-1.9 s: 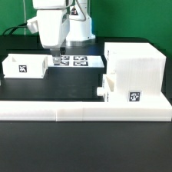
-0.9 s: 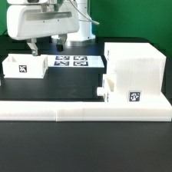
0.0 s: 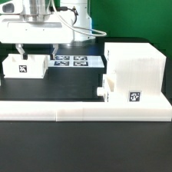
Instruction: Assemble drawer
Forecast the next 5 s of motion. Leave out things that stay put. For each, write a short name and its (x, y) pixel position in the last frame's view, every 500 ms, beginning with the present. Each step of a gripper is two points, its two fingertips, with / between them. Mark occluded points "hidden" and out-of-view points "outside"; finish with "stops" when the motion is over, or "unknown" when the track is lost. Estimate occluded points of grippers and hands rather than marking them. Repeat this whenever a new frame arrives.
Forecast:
white drawer with knob: (25, 66) (25, 66) (25, 66) (25, 66) (26, 66) (33, 62) (39, 60) (46, 62) (53, 66) (58, 66) (62, 67)
gripper: (26, 60)/(49, 60) (29, 64)/(52, 64) (32, 68)/(55, 68) (40, 68)/(48, 68) (43, 68)/(45, 68) (47, 65)/(49, 65) (58, 59)/(60, 58) (58, 62)/(59, 62) (59, 64)/(60, 63) (58, 62)/(59, 61) (61, 61)/(61, 61)

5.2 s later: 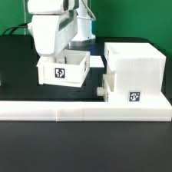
white drawer with knob: (64, 68) (64, 69) (70, 72) (74, 73) (77, 74) (78, 74) (83, 74) (85, 74) (87, 74) (90, 75) (88, 76)
gripper: (61, 64)/(62, 64) (61, 65)/(61, 64) (62, 68)/(63, 68) (67, 69)/(67, 68) (70, 70)/(70, 69) (70, 71)/(70, 71) (76, 71)/(76, 70) (77, 70)/(77, 70) (79, 70)/(79, 69) (79, 70)/(79, 70) (76, 72)/(76, 72)

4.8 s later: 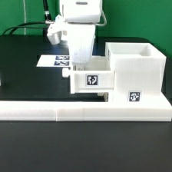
white drawer with knob: (91, 75) (93, 75) (97, 75) (98, 74) (98, 74) (98, 74) (105, 74) (111, 73) (117, 73) (122, 74) (127, 74)
gripper: (79, 72)/(79, 71) (82, 72)/(81, 71) (85, 72)/(85, 71) (86, 72)/(86, 70) (79, 58)/(78, 49) (67, 54)/(66, 45) (51, 65)/(51, 53) (70, 74)/(70, 61) (86, 79)/(87, 65) (90, 82)/(93, 67) (96, 83)/(100, 68)

